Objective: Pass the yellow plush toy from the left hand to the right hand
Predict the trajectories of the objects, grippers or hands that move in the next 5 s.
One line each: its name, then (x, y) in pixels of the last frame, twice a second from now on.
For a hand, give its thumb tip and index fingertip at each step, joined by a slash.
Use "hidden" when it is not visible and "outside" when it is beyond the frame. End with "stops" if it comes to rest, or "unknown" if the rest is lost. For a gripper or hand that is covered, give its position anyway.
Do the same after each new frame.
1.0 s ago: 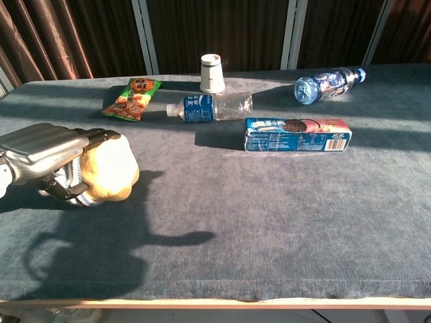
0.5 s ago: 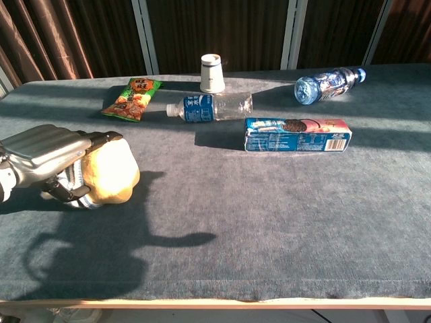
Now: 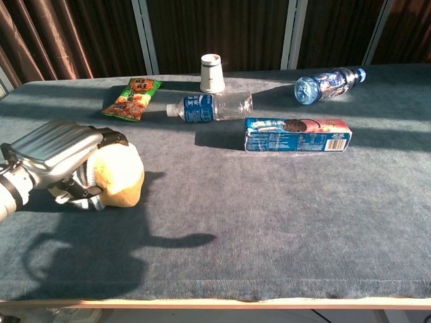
yellow plush toy with striped sweater: (97, 172) (154, 148) (256, 153) (244, 188) (246, 184) (246, 189) (246, 189) (246, 189) (247, 195) (290, 183) (388, 156)
left robot hand: (100, 190)/(127, 144) (154, 167)/(183, 115) (258, 181)/(284, 114) (252, 213)/(286, 137) (219, 193)/(249, 113) (108, 189)/(153, 120) outside outside outside outside outside
right robot hand: outside outside outside outside outside outside (367, 172)/(316, 82) (275, 196)/(233, 120) (238, 215)/(211, 149) (283, 198)/(262, 143) (392, 172)/(360, 116)

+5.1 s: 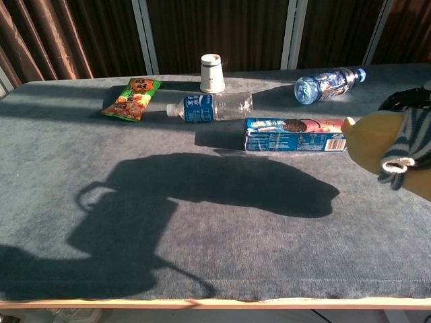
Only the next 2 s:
yellow plush toy with striped sweater: (407, 151) (418, 168) (424, 170) stops
right robot hand: (414, 166)/(379, 111) (428, 184)/(397, 113) (430, 185)/(408, 105) outside outside

